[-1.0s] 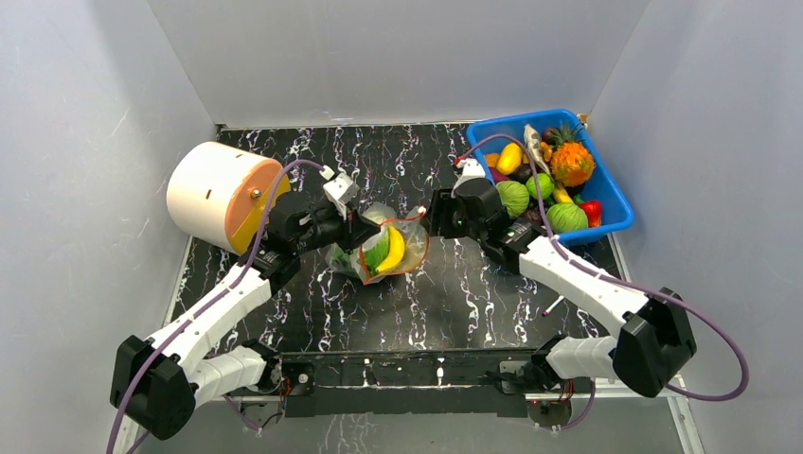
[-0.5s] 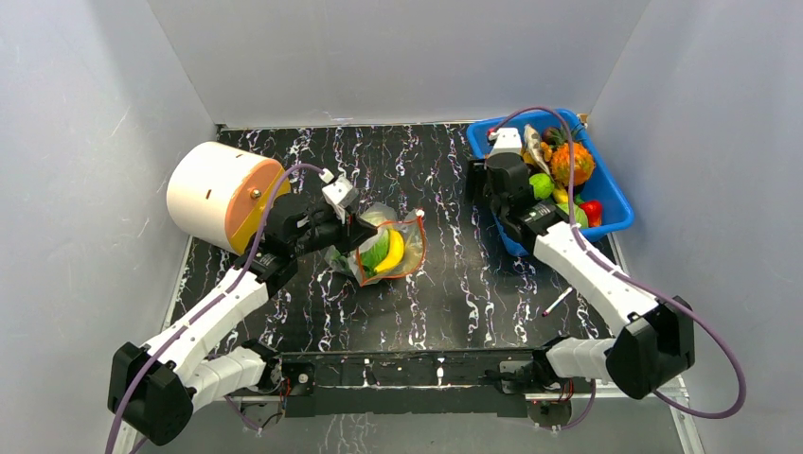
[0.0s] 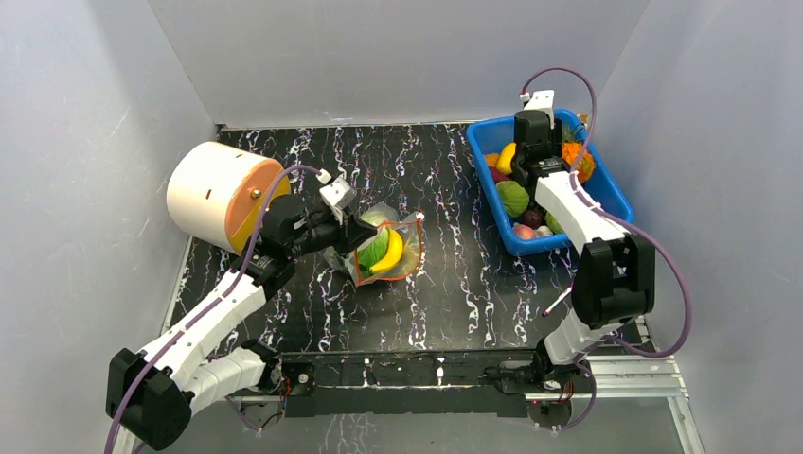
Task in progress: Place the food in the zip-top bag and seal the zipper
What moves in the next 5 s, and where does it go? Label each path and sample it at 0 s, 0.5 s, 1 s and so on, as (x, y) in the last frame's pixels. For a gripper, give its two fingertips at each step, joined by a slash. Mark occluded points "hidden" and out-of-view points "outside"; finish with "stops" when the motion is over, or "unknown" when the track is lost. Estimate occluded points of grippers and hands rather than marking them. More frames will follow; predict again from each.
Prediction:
knobbly orange food piece: hidden hidden hidden hidden hidden hidden hidden hidden (430, 204) (407, 219) (399, 224)
robot's left gripper: (377, 230)/(377, 230) (376, 232)/(376, 232) (376, 232)/(376, 232) (376, 232)/(376, 232) (377, 232)/(377, 232) (377, 233)/(377, 233) (376, 231)/(376, 231) (376, 216)/(376, 216) (382, 208)/(382, 208) stops
robot's right gripper: (538, 147)/(553, 146) (539, 142)/(551, 140) (544, 150)/(551, 147) (546, 151)/(549, 150) (544, 147)/(547, 146) (523, 131)/(526, 131) (481, 155)/(484, 155) (452, 189)/(453, 188) (439, 204)/(440, 203) (408, 223)/(409, 222) (399, 225)/(400, 224)

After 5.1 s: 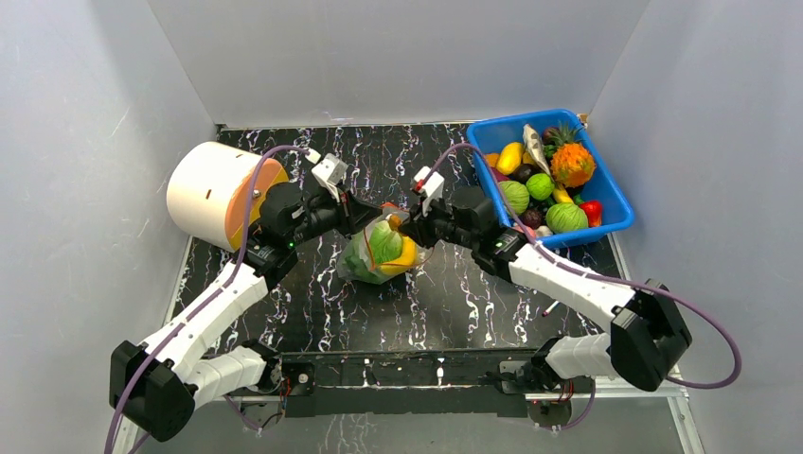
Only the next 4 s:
green leafy vegetable: (384, 243) (381, 242) (378, 244) (379, 248) (377, 253) stops
knobbly orange food piece: (398, 225) (397, 232) (396, 238) (398, 242) (397, 248) (397, 253) stops
robot's left gripper: (382, 210)/(382, 210) (379, 211)/(379, 211) (376, 213)/(376, 213) (382, 225)/(382, 225) (381, 235)/(381, 235) stops
robot's right gripper: (399, 225)/(400, 224) (400, 228)/(410, 218) (397, 218)/(416, 202) (432, 179)/(453, 169) (506, 161)/(527, 162) (531, 175)/(555, 186) stops

